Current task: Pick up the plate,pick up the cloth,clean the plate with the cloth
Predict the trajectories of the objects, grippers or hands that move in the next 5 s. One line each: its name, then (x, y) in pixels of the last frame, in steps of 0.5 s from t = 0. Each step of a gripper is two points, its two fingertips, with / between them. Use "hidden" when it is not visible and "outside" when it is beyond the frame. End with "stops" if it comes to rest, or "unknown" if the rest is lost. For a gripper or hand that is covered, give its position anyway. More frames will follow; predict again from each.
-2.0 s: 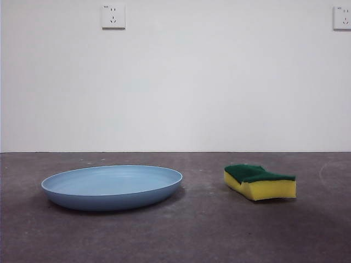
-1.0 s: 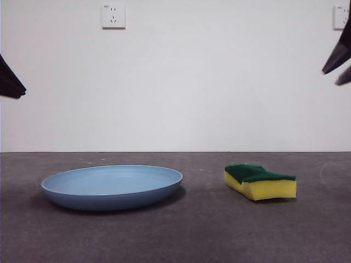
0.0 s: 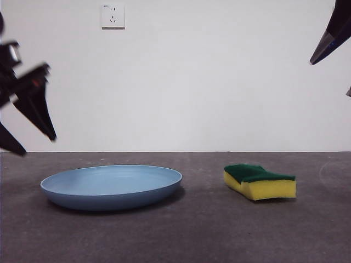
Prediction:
blue plate: (112, 188) (112, 188) (115, 187) (118, 175) (120, 117) (111, 107) (113, 119) (147, 123) (166, 122) (179, 114) (183, 111)
yellow and green sponge: (260, 182) (260, 182) (260, 182) (260, 182) (260, 182) (261, 184) (245, 146) (198, 95) (165, 125) (212, 112) (205, 100)
left gripper: (54, 139)/(25, 154) (71, 180)/(42, 191) (70, 187)/(60, 187) (74, 162)/(66, 161) (77, 106)/(69, 104) (69, 97)/(61, 94) (72, 104)/(64, 100) (103, 103)/(95, 100) (121, 98)/(113, 96) (127, 95)/(120, 93) (130, 96)/(123, 93)
right gripper: (311, 63)/(347, 95) (311, 63)/(347, 95) (311, 63)/(347, 94) (308, 70)/(337, 86) (262, 90)/(288, 97) (243, 183)/(271, 178) (240, 142)/(252, 140) (199, 87)/(205, 89) (166, 116)/(174, 117) (212, 111)/(217, 108) (206, 100)/(210, 97)

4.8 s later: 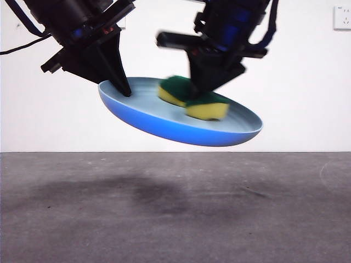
blue plate: (180, 112) (187, 110) (176, 119) (142, 155) (129, 184) stops
yellow and green sponge: (194, 98) (219, 102) (216, 87) (202, 46) (241, 36) (251, 101) (250, 167) (252, 183) stops
left gripper: (128, 96)/(121, 93) (133, 95)/(125, 93) (125, 99)/(118, 97) (100, 134)/(94, 132) (88, 175)/(72, 172) (87, 88)/(60, 91) (70, 13)/(42, 24) (59, 3)/(31, 16) (57, 3)/(31, 15) (54, 0)/(36, 13) outside
right gripper: (195, 98)/(200, 95) (218, 102)/(223, 99) (215, 86)/(220, 84) (203, 42)/(210, 42) (241, 29)/(248, 29) (249, 95)/(256, 95) (239, 161)/(258, 158) (233, 156)/(265, 156) (231, 94)/(271, 101) (233, 0)/(270, 19) outside

